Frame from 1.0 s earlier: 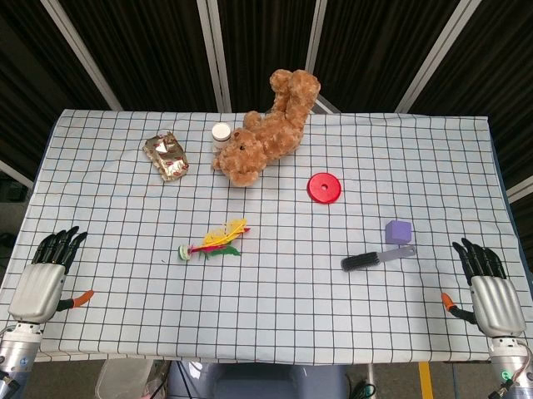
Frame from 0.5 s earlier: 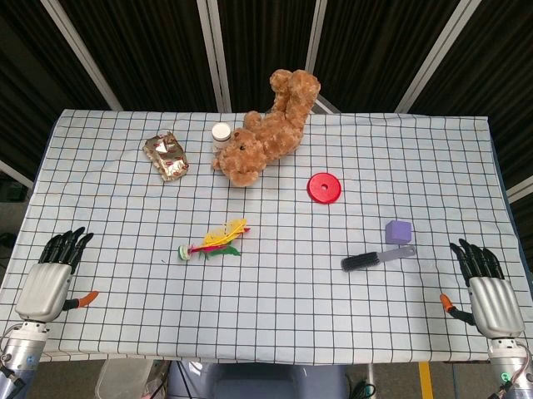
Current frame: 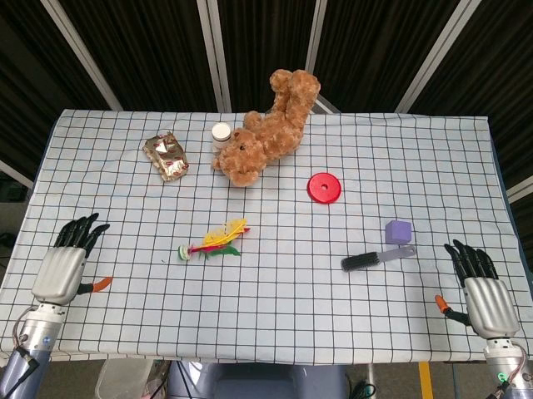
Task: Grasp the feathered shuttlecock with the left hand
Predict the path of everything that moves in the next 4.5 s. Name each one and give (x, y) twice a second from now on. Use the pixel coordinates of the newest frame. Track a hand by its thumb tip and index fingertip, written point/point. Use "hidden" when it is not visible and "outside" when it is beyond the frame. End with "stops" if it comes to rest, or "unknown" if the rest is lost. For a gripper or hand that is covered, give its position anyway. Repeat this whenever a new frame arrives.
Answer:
feathered shuttlecock: (215, 242) (215, 242) (215, 242) (215, 242) (215, 241) (218, 240) (228, 238) (219, 241) (212, 241) (212, 240)
left hand: (112, 278)/(108, 225) (177, 254)/(178, 231) (213, 253)/(214, 238) (222, 250)/(222, 239) (223, 248)/(223, 243) (223, 245)/(222, 242) (224, 239)/(222, 235) (213, 239)/(212, 236) (206, 240)/(204, 238) (202, 242)/(202, 239)

